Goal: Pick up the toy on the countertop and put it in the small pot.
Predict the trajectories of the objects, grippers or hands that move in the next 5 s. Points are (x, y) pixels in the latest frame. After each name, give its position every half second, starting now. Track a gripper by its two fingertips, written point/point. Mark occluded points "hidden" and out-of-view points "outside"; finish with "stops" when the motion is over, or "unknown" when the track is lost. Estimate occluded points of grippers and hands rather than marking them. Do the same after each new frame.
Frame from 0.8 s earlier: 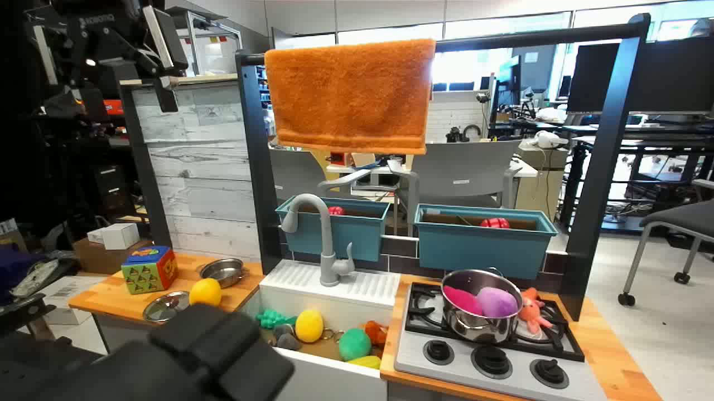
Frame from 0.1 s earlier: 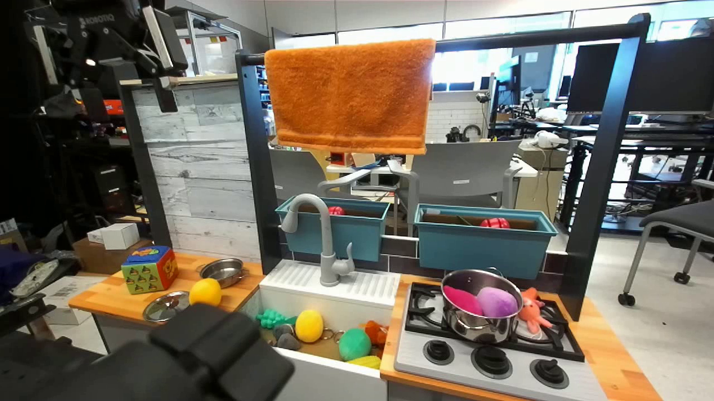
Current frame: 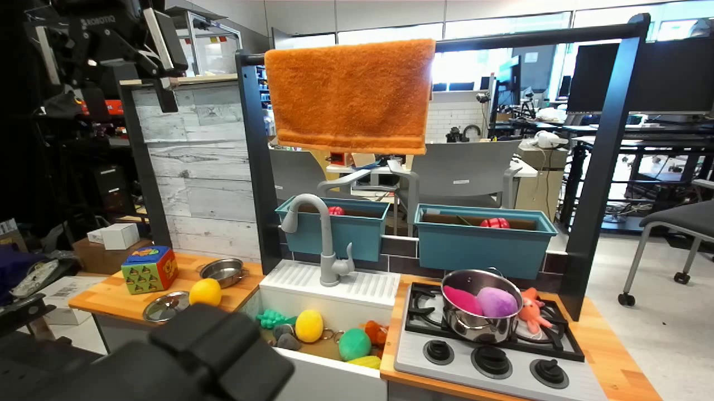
gripper: (170, 111)/(107, 119) (162, 135)/(107, 140) (175, 171)/(127, 174) (182, 203)/(136, 204) (192, 230)/(149, 228) (208, 248)/(168, 246) (214, 264)/(176, 263) (220, 278)/(183, 277) (221, 285)/(185, 285) (216, 292)/(191, 291) (216, 290)/(207, 289)

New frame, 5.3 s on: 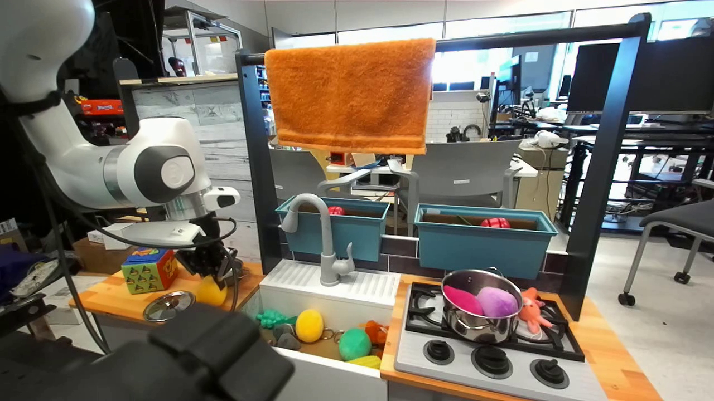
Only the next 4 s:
yellow plush lemon toy: (212, 291) (211, 276) (211, 238) (200, 220) (208, 229) (214, 245) (219, 255) (222, 262) (220, 268)
gripper: (220, 289)/(213, 288) (219, 276)/(212, 275) (219, 237)/(212, 236) (208, 216)/(202, 216) (214, 227)/(208, 227) (222, 243)/(216, 243) (227, 253)/(221, 253) (233, 260)/(220, 258) (241, 258)/(214, 253)

